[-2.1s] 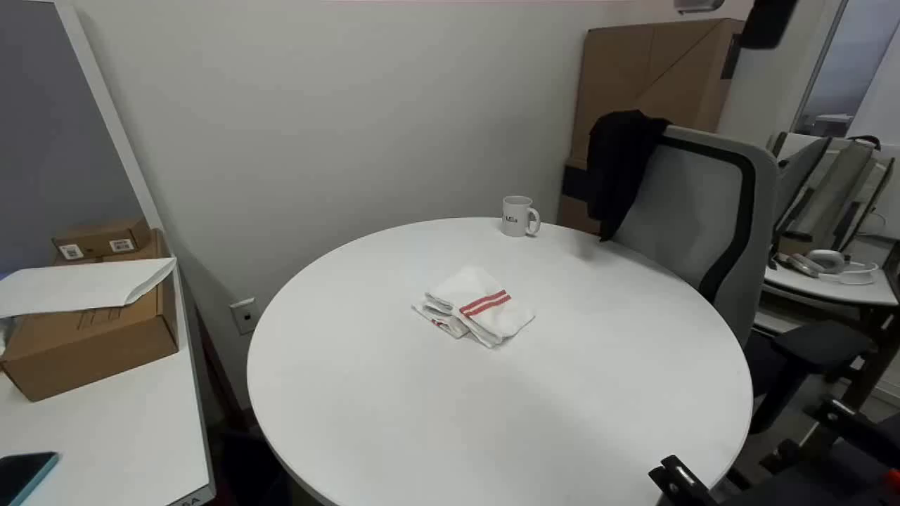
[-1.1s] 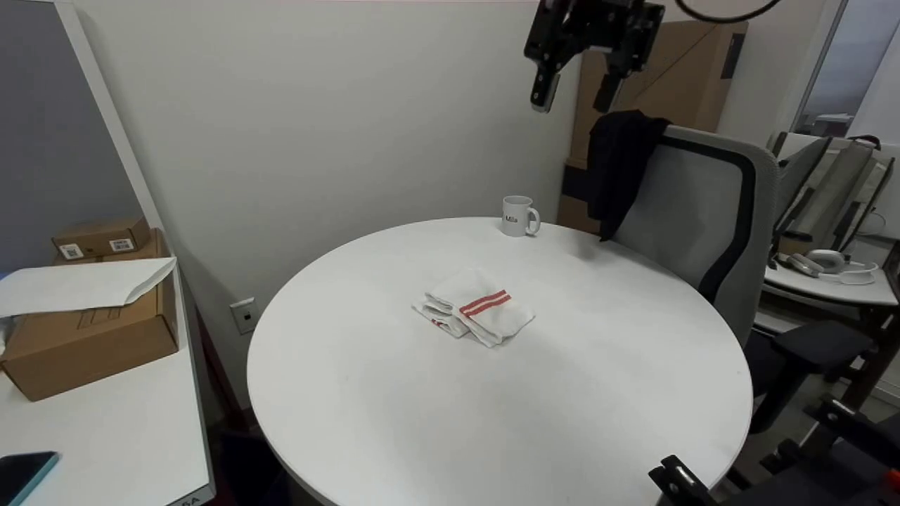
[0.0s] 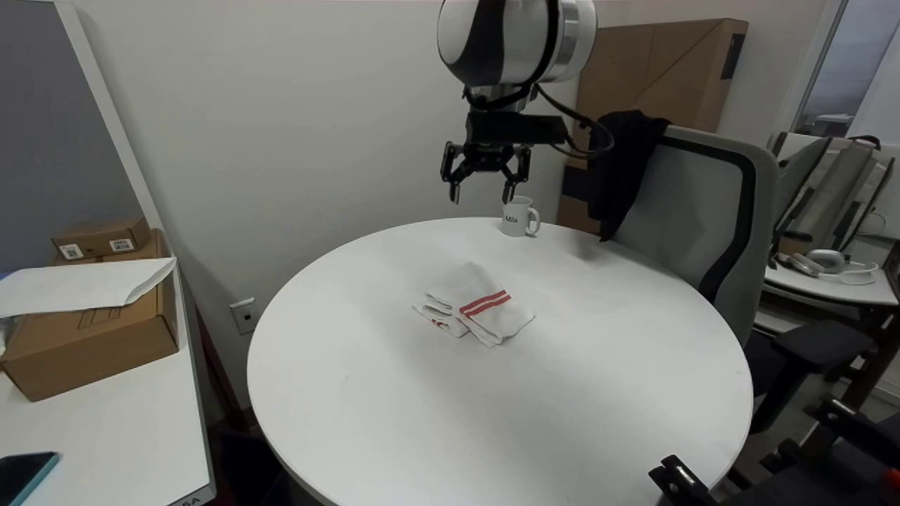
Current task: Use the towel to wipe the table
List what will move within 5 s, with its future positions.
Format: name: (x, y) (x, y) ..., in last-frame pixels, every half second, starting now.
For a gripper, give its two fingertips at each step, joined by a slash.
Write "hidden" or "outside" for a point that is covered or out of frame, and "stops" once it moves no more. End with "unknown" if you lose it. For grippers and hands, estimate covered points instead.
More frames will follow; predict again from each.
white towel with red stripes: (474, 306) (474, 306) (474, 306) (478, 308) (485, 311) (491, 314) (497, 319) (502, 324) (530, 319) (566, 310) (585, 305)
gripper: (503, 203)/(457, 203) (495, 245)/(451, 247) (490, 269)/(448, 273) (482, 291)/(441, 296) (500, 305)/(479, 308) (496, 313)/(496, 313) (507, 314)/(489, 318) (503, 319)/(500, 320) (534, 307)/(531, 307) (576, 299)/(573, 300) (575, 311)/(572, 312)

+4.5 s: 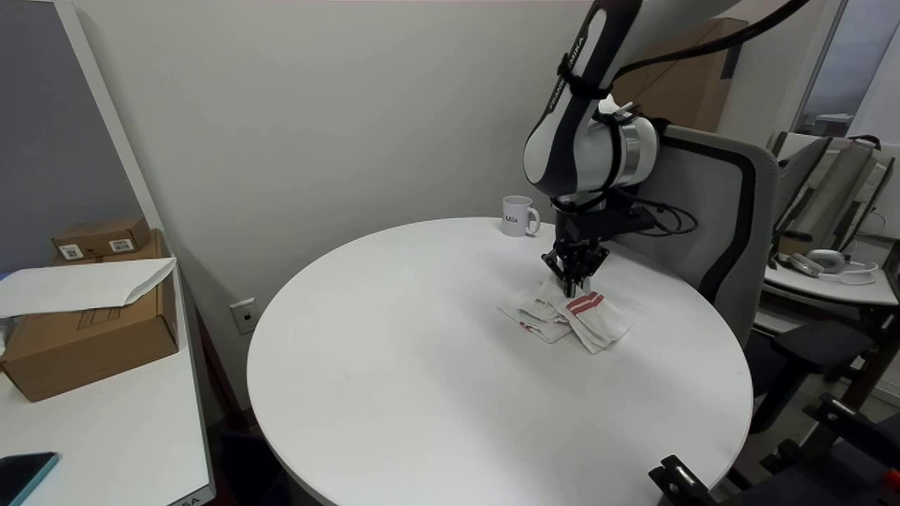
white towel with red stripes: (565, 311) (583, 306) (601, 301) (613, 301) (599, 324) (585, 347) (534, 316) (578, 289) (643, 323) (616, 360) (559, 348)
gripper: (575, 298)/(572, 298) (577, 312)/(574, 312) (570, 290)/(567, 291) (641, 298)/(638, 299) (663, 334)/(660, 335) (601, 350)/(598, 351) (542, 307)/(540, 308) (598, 277)/(595, 278) (660, 320)/(657, 321) (638, 359)/(636, 360) (564, 348)/(561, 350)

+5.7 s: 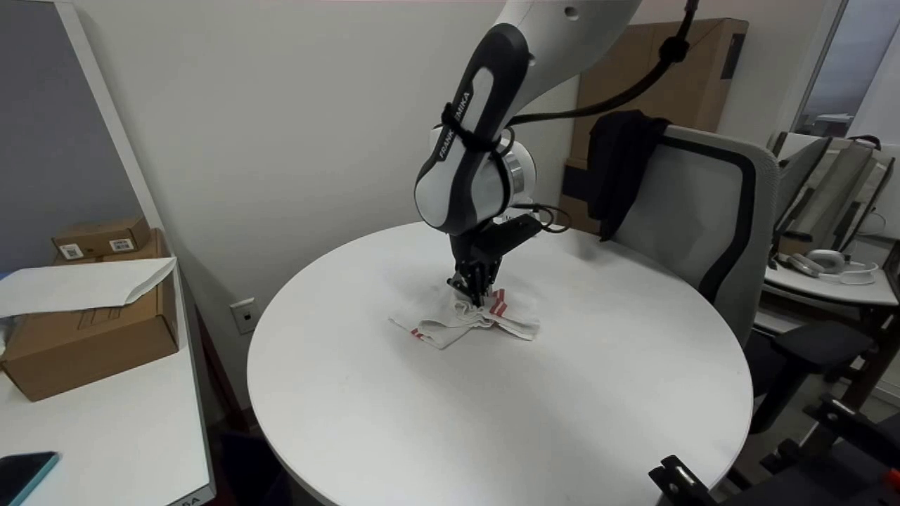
white towel with red stripes: (464, 312) (445, 301) (440, 305) (399, 365) (450, 374) (549, 352) (573, 350) (528, 400) (535, 373) (560, 347) (607, 339)
gripper: (484, 308)/(481, 309) (465, 297)/(463, 299) (459, 300)/(456, 302) (420, 350)/(418, 352) (472, 356)/(471, 358) (568, 333)/(567, 335) (599, 331)/(598, 333) (544, 390)/(543, 393) (514, 379)/(512, 382) (586, 332)/(584, 334) (638, 313)/(636, 315)

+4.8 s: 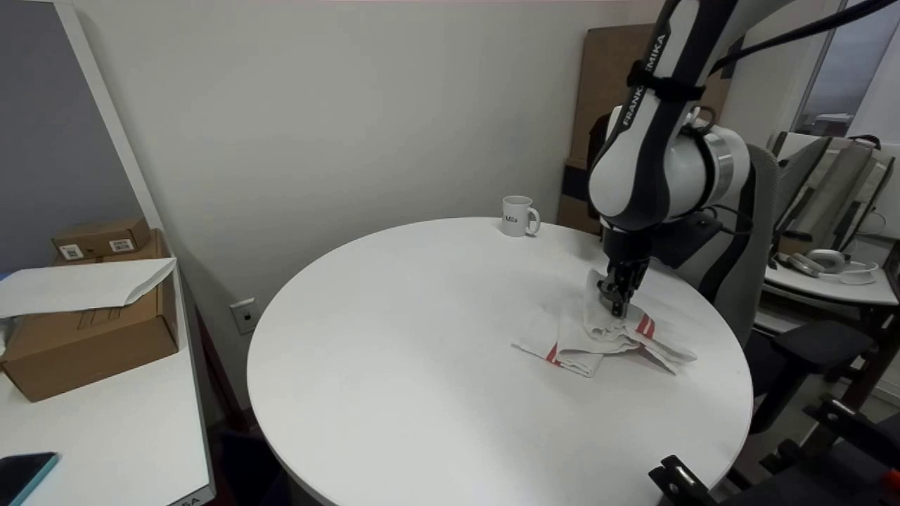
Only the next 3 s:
white towel with red stripes: (596, 330) (615, 354) (541, 420) (544, 383) (549, 349) (561, 340) (574, 332)
gripper: (620, 315)/(618, 317) (639, 347)/(637, 349) (564, 412)/(562, 415) (516, 388)/(514, 390) (580, 341)/(577, 342) (599, 306)/(588, 312) (562, 277)/(531, 291)

